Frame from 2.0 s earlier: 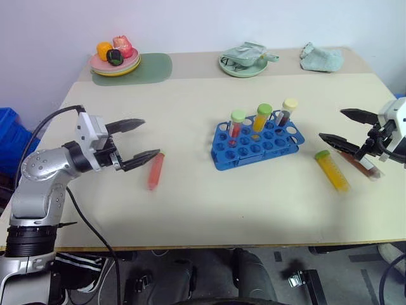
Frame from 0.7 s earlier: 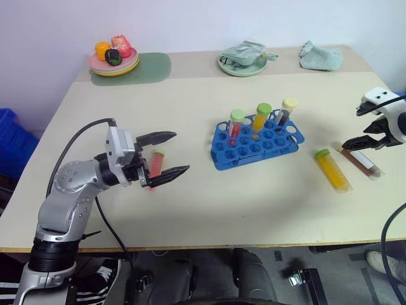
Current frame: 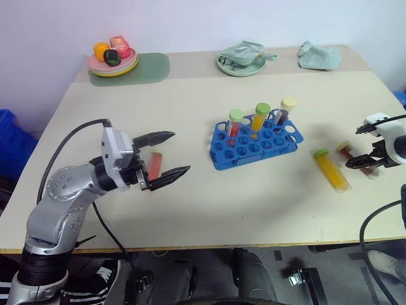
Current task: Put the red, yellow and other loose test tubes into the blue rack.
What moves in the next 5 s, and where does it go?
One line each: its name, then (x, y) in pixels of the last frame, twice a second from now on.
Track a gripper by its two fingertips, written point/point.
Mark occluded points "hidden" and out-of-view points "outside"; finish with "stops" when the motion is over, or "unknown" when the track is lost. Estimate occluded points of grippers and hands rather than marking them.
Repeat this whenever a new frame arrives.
brown test tube with cream cap: (358, 161) (355, 161) (362, 120) (352, 83) (301, 112) (293, 119) (291, 123) (292, 131) (294, 133) stops
left gripper: (176, 133)/(191, 166) (174, 135)/(190, 169) (174, 129)/(190, 162) (178, 118)/(192, 151) (177, 114)/(192, 147) (173, 120)/(188, 152) (172, 121)/(187, 153) (171, 122)/(186, 154) (174, 125)/(188, 157) (178, 133)/(190, 167) (177, 145)/(187, 179)
right gripper: (364, 154)/(345, 165) (360, 157)/(349, 161) (367, 117)/(357, 122) (358, 84)/(344, 85) (307, 111)/(294, 116) (299, 117)/(286, 120) (297, 122)/(284, 124) (310, 115)/(284, 121) (333, 130)/(309, 144) (338, 151)/(319, 161) (332, 159)/(315, 168)

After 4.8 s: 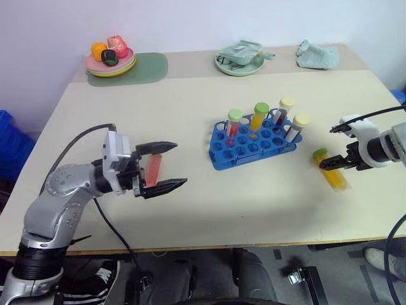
yellow test tube with green cap: (331, 169) (320, 169) (309, 169) (287, 151) (276, 136) (266, 124) (261, 126) (266, 128) (264, 134) (264, 138) (268, 139)
left gripper: (178, 145)/(188, 179) (175, 145)/(185, 179) (172, 146)/(181, 179) (169, 144)/(179, 176) (168, 138)/(179, 169) (167, 134)/(178, 164) (167, 135)/(178, 166) (166, 135)/(177, 165) (164, 136)/(175, 166) (156, 138)/(169, 164) (133, 144)/(155, 159)
right gripper: (337, 158)/(319, 166) (325, 159)/(309, 169) (313, 161)/(298, 172) (292, 145)/(278, 159) (282, 131)/(266, 139) (272, 121)/(255, 124) (268, 121)/(252, 125) (273, 124)/(256, 127) (286, 127)/(263, 139) (300, 130)/(278, 152) (284, 127)/(278, 160)

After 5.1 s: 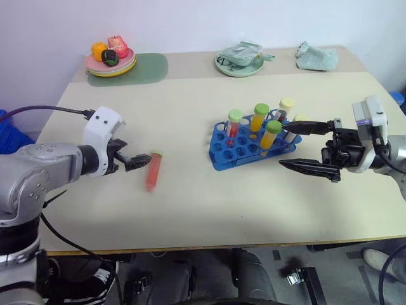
red test tube with light green cap: (154, 171) (153, 171) (153, 171) (153, 171) (153, 171) (153, 171) (154, 171) (173, 153) (195, 130) (224, 119) (242, 129)
left gripper: (129, 146)/(152, 158) (132, 157)/(154, 163) (136, 159)/(158, 164) (147, 161)/(171, 163) (144, 162)/(168, 164) (142, 165)/(166, 166) (150, 166)/(164, 166) (170, 147)/(181, 150) (193, 124)/(204, 131) (221, 112)/(233, 121) (240, 121)/(253, 131)
right gripper: (281, 126)/(278, 161) (277, 129)/(274, 165) (275, 131)/(272, 165) (269, 132)/(265, 165) (274, 131)/(270, 164) (277, 139)/(273, 171) (279, 144)/(276, 176) (287, 141)/(280, 171) (297, 136)/(286, 164) (310, 139)/(296, 165) (314, 143)/(300, 168)

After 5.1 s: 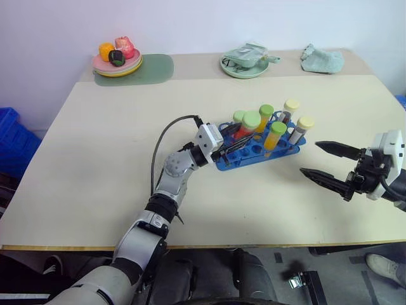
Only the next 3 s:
red test tube with light green cap: (245, 132) (252, 136) (249, 137) (249, 138) (245, 141) (245, 146) (245, 146)
left gripper: (243, 123)/(256, 133) (249, 128)/(262, 139) (247, 130)/(261, 139) (246, 132)/(259, 140) (237, 128)/(253, 142) (208, 128)/(226, 153) (176, 133)/(190, 161)
right gripper: (314, 143)/(299, 168) (313, 144)/(297, 170) (313, 143)/(296, 169) (313, 140)/(296, 166) (313, 136)/(296, 162) (316, 135)/(300, 161) (320, 134)/(306, 160)

